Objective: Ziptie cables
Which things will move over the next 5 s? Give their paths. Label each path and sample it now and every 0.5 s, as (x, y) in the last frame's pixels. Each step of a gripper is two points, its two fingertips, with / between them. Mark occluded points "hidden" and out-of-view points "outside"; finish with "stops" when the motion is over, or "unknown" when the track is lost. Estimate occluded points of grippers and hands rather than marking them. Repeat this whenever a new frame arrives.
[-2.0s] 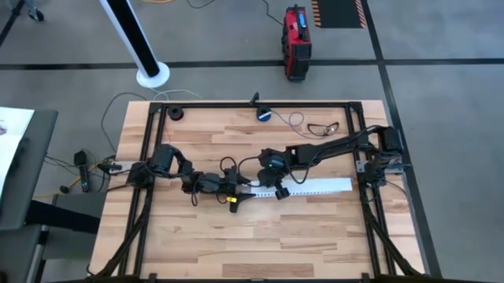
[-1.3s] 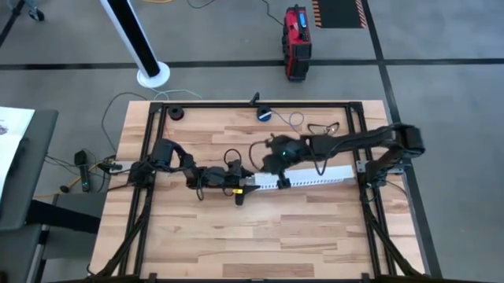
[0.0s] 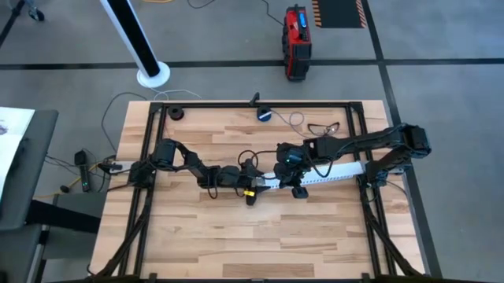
white slotted cable duct: (313, 175) (311, 177) (310, 178) (310, 178) (300, 172) (291, 166) (288, 165) (284, 161) stops
left gripper: (271, 187)/(266, 175) (270, 186)/(265, 174) (269, 190)/(266, 176) (269, 191)/(266, 178) (264, 195)/(260, 181) (257, 195)/(249, 182) (254, 192)/(245, 180) (251, 189)/(242, 178) stops
right gripper: (280, 188)/(279, 182) (279, 182)/(277, 176) (278, 187)/(277, 182) (279, 189)/(277, 183) (277, 187)/(275, 181) (269, 184)/(268, 180) (265, 182)/(265, 178) (263, 178)/(262, 175) (264, 174)/(263, 170) (262, 175)/(261, 171) (260, 177)/(260, 173)

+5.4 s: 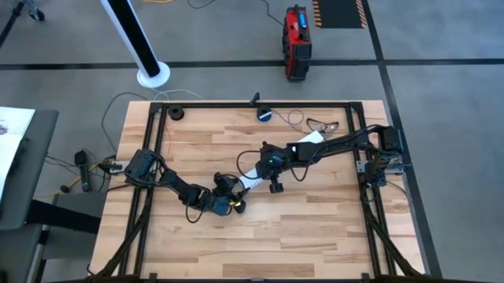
left gripper: (250, 188)/(240, 178) (250, 189)/(240, 178) (251, 189)/(242, 179) (257, 200)/(248, 186) (249, 209)/(241, 195) (237, 218)/(226, 208) (231, 223)/(221, 213) (229, 218)/(219, 208) (213, 195)/(205, 185) (195, 168)/(187, 157) (189, 159)/(181, 148)
right gripper: (259, 178)/(258, 174) (259, 180)/(258, 176) (257, 182)/(256, 178) (256, 184)/(254, 177) (267, 180)/(265, 172) (283, 173)/(281, 167) (271, 186)/(270, 179) (248, 171)/(250, 166) (272, 166)/(274, 162) (308, 164)/(308, 161) (321, 162)/(321, 159)

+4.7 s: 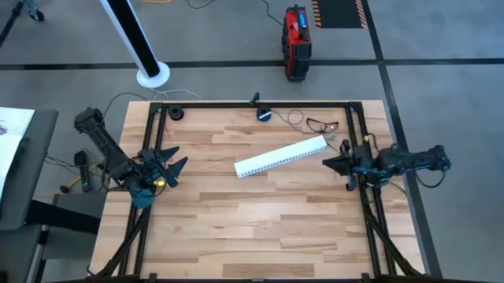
left gripper: (187, 157)/(180, 146) (190, 160)/(182, 150) (192, 162)/(185, 154) (191, 166)/(186, 158) (176, 177)/(180, 165) (187, 193)/(192, 182) (189, 197)/(194, 187) stops
right gripper: (322, 164)/(322, 160) (320, 161)/(320, 158) (318, 158)/(318, 156) (316, 156)/(316, 154) (318, 154)/(318, 152) (315, 161)/(315, 159) (313, 164)/(313, 162) stops

